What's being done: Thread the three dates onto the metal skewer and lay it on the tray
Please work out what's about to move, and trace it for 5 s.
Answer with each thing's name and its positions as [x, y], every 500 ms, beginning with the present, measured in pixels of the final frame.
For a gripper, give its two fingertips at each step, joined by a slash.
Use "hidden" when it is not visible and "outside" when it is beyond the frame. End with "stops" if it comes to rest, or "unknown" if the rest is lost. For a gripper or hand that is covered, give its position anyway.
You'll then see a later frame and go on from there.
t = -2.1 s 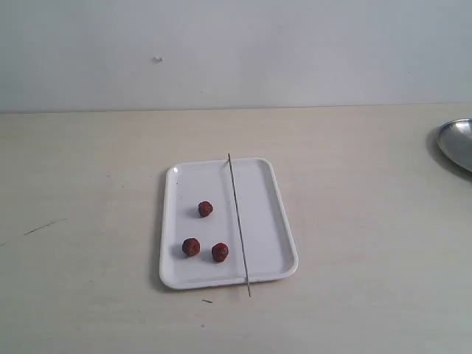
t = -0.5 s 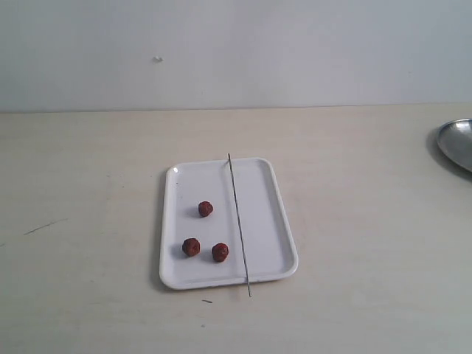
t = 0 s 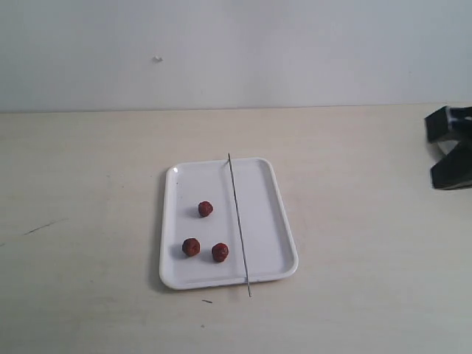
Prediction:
thin metal skewer: [239, 225] [239, 225] [239, 225] [239, 225] [239, 225] [239, 225] [251, 213] [285, 146] [355, 152] [403, 188] [405, 229]
robot's right gripper: [426, 179]/[427, 179] [287, 220]/[287, 220] [241, 217]/[256, 212] [237, 247]/[261, 238] [232, 251]/[256, 244] [234, 256]/[252, 250] [248, 248]/[250, 248] [273, 172]/[275, 172] [385, 121]/[388, 120] [466, 291]/[467, 289] [465, 294]/[466, 292]

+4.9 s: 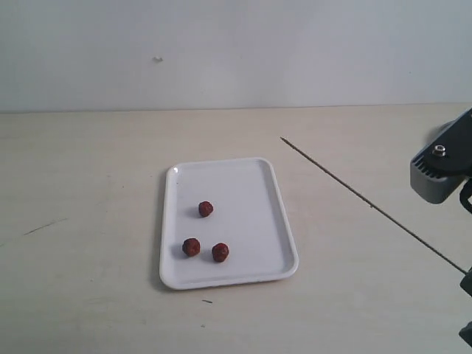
thin metal skewer: [405, 229] [407, 228] [410, 228] [412, 228] [382, 209] [350, 199] [337, 200] [335, 204] [337, 212] [339, 215] [340, 216]
robot's left gripper: outside outside [61, 187]/[61, 187] [157, 181]/[165, 186] [169, 138]/[176, 168] [178, 199]/[165, 230] [191, 213]/[170, 245] [201, 219]/[182, 251] [198, 221]/[178, 254] stops
robot's right gripper: [466, 293]/[467, 291] [465, 293]/[467, 292] [465, 292]/[467, 291] [465, 293]/[466, 291] [436, 297]/[438, 296] [354, 234]/[356, 233] [352, 249]/[354, 248] [353, 248]/[355, 247] [354, 253]/[356, 252] [360, 258]/[362, 257] [360, 258]/[361, 257]

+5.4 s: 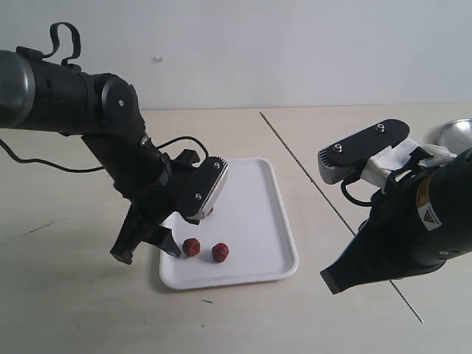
robot's left gripper: [196, 224]/[177, 256] [199, 228]/[182, 260] [201, 232]/[185, 263] [201, 237]/[189, 262] [201, 239]/[190, 262] [201, 241]/[190, 263] [201, 242]/[190, 263] [201, 242]/[190, 263] [199, 244]/[191, 262] [202, 238]/[195, 255] [214, 152]/[228, 156]

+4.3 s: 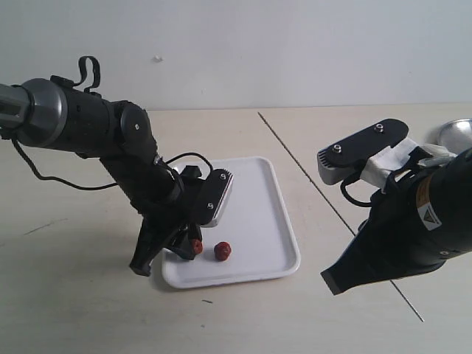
thin metal skewer: [341, 217] [341, 217] [319, 222] [290, 231] [269, 235] [261, 227] [258, 226] [254, 228] [253, 216] [243, 204] [233, 192]
robot's left gripper: [199, 245]/[191, 262] [225, 171]/[233, 185] [187, 129]/[198, 120] [187, 111]/[194, 98] [187, 105]/[194, 92] [191, 106]/[197, 94] [193, 109]/[199, 97] stops
robot's right gripper: [360, 258]/[361, 257] [360, 258]/[361, 257] [335, 253]/[337, 253] [309, 272]/[311, 271] [281, 289]/[282, 288] [279, 278]/[280, 277] [278, 279]/[279, 278] [269, 275]/[271, 275] [269, 266]/[270, 265] [259, 256]/[260, 256] [257, 250]/[258, 249]

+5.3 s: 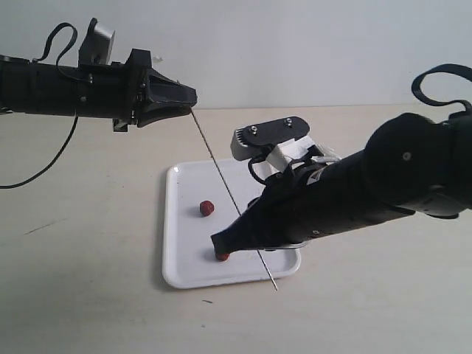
thin metal skewer: [227, 185] [212, 155] [204, 137] [203, 130] [201, 123] [201, 114] [219, 113] [249, 105] [268, 166] [293, 178] [306, 185]
dark red date: hidden hidden hidden hidden hidden [190, 91] [212, 101] [242, 94] [258, 150] [283, 161] [295, 167]
robot's left gripper: [194, 109]/[200, 98] [194, 110]/[201, 100] [194, 111]/[201, 102] [192, 115]/[203, 99] [192, 113]/[205, 96] [181, 109]/[193, 91] [170, 111]/[180, 95] [169, 134]/[179, 126] [186, 166]/[200, 178] [209, 209]/[212, 240] [226, 219]/[218, 263]
robot's right gripper: [239, 233]/[241, 233] [221, 202]/[223, 201] [216, 182]/[217, 182] [212, 177]/[214, 177] [213, 174]/[214, 174] [214, 162]/[215, 161] [231, 159]/[232, 158] [263, 158]/[264, 157] [286, 220]/[287, 219] [298, 219]/[300, 218] [318, 227]/[320, 226]

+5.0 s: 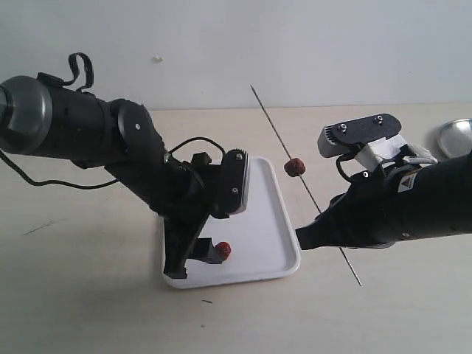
thin metal skewer: [306, 185] [308, 201] stops
dark red date: [295, 167] [294, 181] [294, 181] [294, 181] [294, 181] [294, 181] [294, 181] [294, 183] [294, 185] [294, 188] [294, 190]
dark red date: [223, 251] [223, 251] [223, 251] [223, 250] [223, 250] [223, 249] [223, 249] [223, 249] [214, 226] [202, 198] [192, 175]
robot's left gripper: [226, 219]/[218, 263] [231, 225]/[221, 265] [228, 237]/[216, 275] [229, 237]/[219, 269] [228, 240]/[220, 265] [228, 242]/[221, 263] [228, 242]/[221, 263] [227, 242]/[221, 263] [227, 243]/[221, 262] [224, 203]/[222, 223] [183, 165]/[184, 178]
robot's right gripper: [318, 227]/[320, 226] [321, 240]/[322, 240] [321, 241]/[322, 240] [321, 241]/[322, 240] [321, 241]/[322, 240] [321, 241]/[322, 240] [321, 241]/[322, 240] [321, 241]/[322, 241] [321, 242]/[322, 242] [323, 243]/[324, 242] [341, 236]/[342, 235]

